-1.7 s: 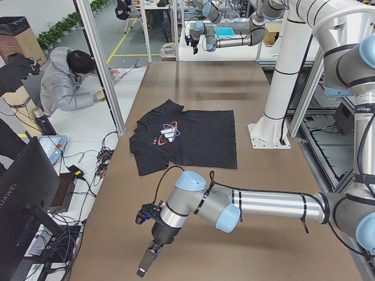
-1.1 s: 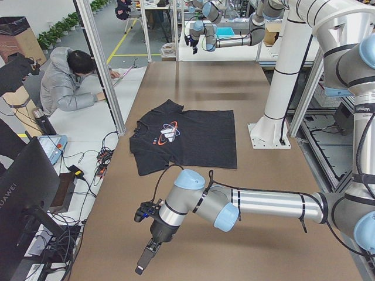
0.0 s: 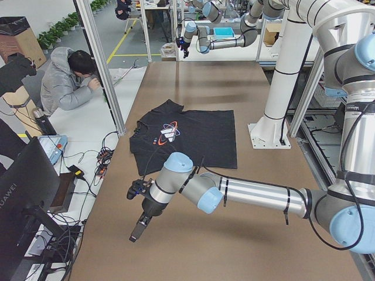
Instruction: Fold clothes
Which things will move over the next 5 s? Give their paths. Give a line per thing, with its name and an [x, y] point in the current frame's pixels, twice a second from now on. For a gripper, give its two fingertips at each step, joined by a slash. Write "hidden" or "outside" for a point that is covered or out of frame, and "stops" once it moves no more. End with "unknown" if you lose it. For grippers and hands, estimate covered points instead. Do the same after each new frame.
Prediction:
left gripper: [131, 241]/[134, 239] [137, 214]/[140, 212] [143, 187]/[146, 186] [140, 177]/[142, 175] [140, 172]/[142, 170] [141, 168]/[143, 166] stops
right gripper: [184, 58]/[186, 57] [181, 66]/[184, 65] [178, 73]/[181, 73] [175, 87]/[178, 87] [175, 94]/[177, 94] [174, 100]/[177, 100] [174, 103]/[176, 103] [174, 104]/[176, 103] [174, 104]/[175, 104] [171, 102]/[172, 102] [167, 104]/[169, 104]

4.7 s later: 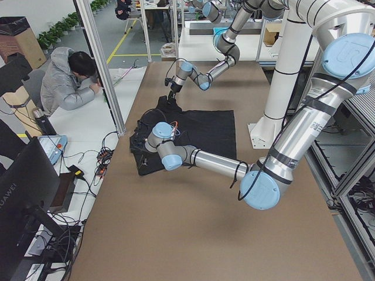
left gripper: [142, 167]/[144, 165] [143, 169]/[145, 167] [145, 170]/[147, 167] [147, 169]/[148, 167] [151, 168]/[153, 166] [152, 171]/[154, 169] [152, 174]/[154, 172] [152, 176]/[154, 174] [152, 174]/[154, 173] [152, 172]/[154, 171] [155, 157]/[156, 156]
right gripper: [169, 101]/[170, 101] [166, 107]/[167, 107] [167, 110]/[168, 110] [167, 112]/[169, 112] stops

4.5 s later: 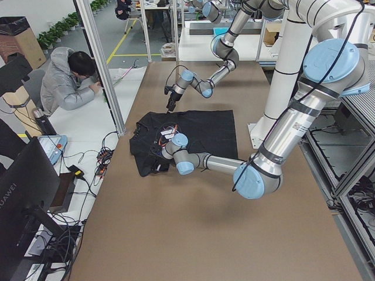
left gripper: [152, 172]/[154, 171] [155, 157]/[156, 156] [157, 144]/[158, 143] [158, 147]/[159, 145] [158, 150]/[160, 148] [159, 152]/[161, 150] [158, 158]/[160, 156] [157, 154]/[159, 152] [156, 148]/[158, 147] stops

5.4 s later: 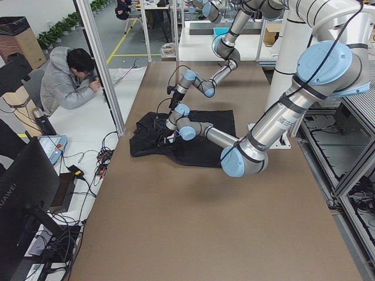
left gripper: [158, 145]/[159, 144] [159, 147]/[161, 146] [161, 150]/[162, 148] [173, 151]/[175, 148] [193, 150]/[196, 148] [203, 150]/[206, 148] [214, 150]/[216, 148] [215, 150]/[217, 148] [214, 151]/[217, 149] [214, 151]/[217, 150] [217, 153]/[219, 151]
right gripper: [171, 112]/[173, 112] [171, 113]/[174, 113] [172, 113]/[175, 113] [179, 111]/[182, 111] [193, 108]/[196, 108] [203, 106]/[206, 106] [213, 105]/[216, 105] [219, 107]/[222, 107] [224, 109]/[227, 109] stops

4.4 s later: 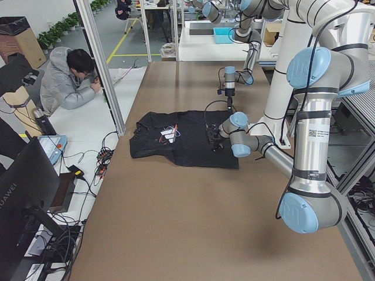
left gripper: [214, 151]/[216, 149] [216, 152]/[218, 151] [218, 154]/[221, 152] [222, 157]/[225, 155] [229, 162]/[231, 161] [235, 168]/[237, 166] [236, 169]/[238, 168] [236, 169]/[237, 168] [237, 162]/[239, 161] [239, 155]/[240, 154] [241, 146]/[242, 145]
right gripper: [229, 111]/[231, 111] [227, 110]/[229, 110] [226, 109]/[228, 109] [225, 108]/[226, 108] [224, 108]/[225, 108] [223, 108]/[225, 108] [223, 108]/[224, 108] [223, 108]/[224, 108] [224, 106]/[225, 106] [225, 103]/[227, 103] [228, 97]/[229, 97]

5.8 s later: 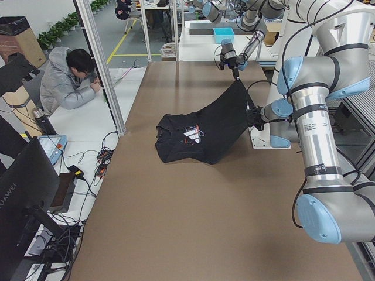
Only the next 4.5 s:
black printed T-shirt: [206, 129] [204, 130] [201, 131] [195, 133] [192, 133] [189, 133] [187, 132] [184, 133] stops
left gripper: [248, 125]/[249, 124] [242, 127]/[243, 126] [234, 132]/[235, 131] [222, 139]/[224, 138] [210, 142]/[211, 141] [198, 145]/[199, 144] [186, 148]/[188, 147] [180, 152]/[181, 151] [174, 152]/[175, 151] [169, 149]/[170, 147]
right gripper: [237, 80]/[238, 80] [227, 82]/[228, 81] [217, 83]/[218, 83] [207, 84]/[208, 84] [198, 86]/[200, 86] [190, 88]/[191, 88] [181, 90]/[182, 90] [177, 91]/[178, 91] [174, 93]/[175, 93] [172, 93]/[173, 93]

